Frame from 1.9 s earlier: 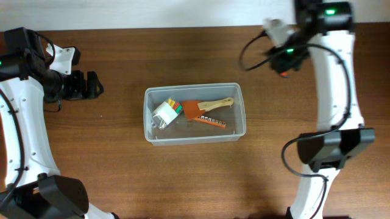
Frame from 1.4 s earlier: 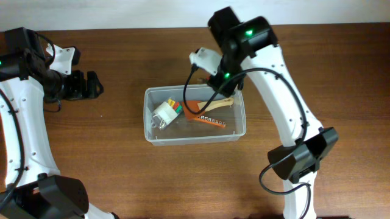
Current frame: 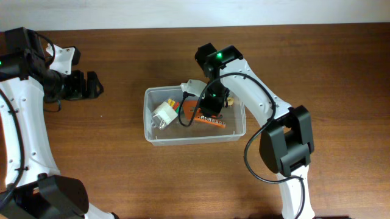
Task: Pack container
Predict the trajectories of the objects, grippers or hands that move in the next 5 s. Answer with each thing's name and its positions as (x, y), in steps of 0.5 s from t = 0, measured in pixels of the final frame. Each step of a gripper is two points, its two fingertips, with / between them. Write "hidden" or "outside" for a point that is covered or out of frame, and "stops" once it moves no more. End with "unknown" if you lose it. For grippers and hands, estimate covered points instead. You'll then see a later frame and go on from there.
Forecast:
right gripper: (204, 116)/(207, 107) (204, 119)/(208, 106) (201, 109)/(206, 96) (224, 89)/(226, 74) (293, 101)/(289, 81) (311, 180)/(307, 147) (304, 194)/(343, 178) (310, 178)/(366, 165) (304, 159)/(361, 144) (298, 140)/(353, 127) (291, 129)/(341, 122)

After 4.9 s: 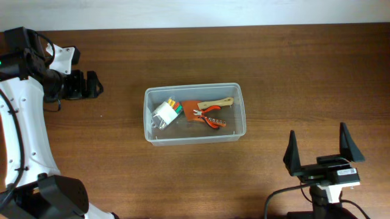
left gripper: (103, 90)/(99, 92) (103, 90)/(99, 92) (103, 90)/(99, 92) (103, 90)/(99, 92) (103, 90)/(99, 92) (104, 91)/(101, 93) (107, 92)/(104, 94) (102, 104)/(118, 110) (97, 117)/(133, 126) (98, 126)/(137, 135) (101, 131)/(139, 139)
right gripper: (292, 130)/(342, 122) (289, 125)/(335, 121) (278, 127)/(319, 123) (272, 132)/(309, 128) stops

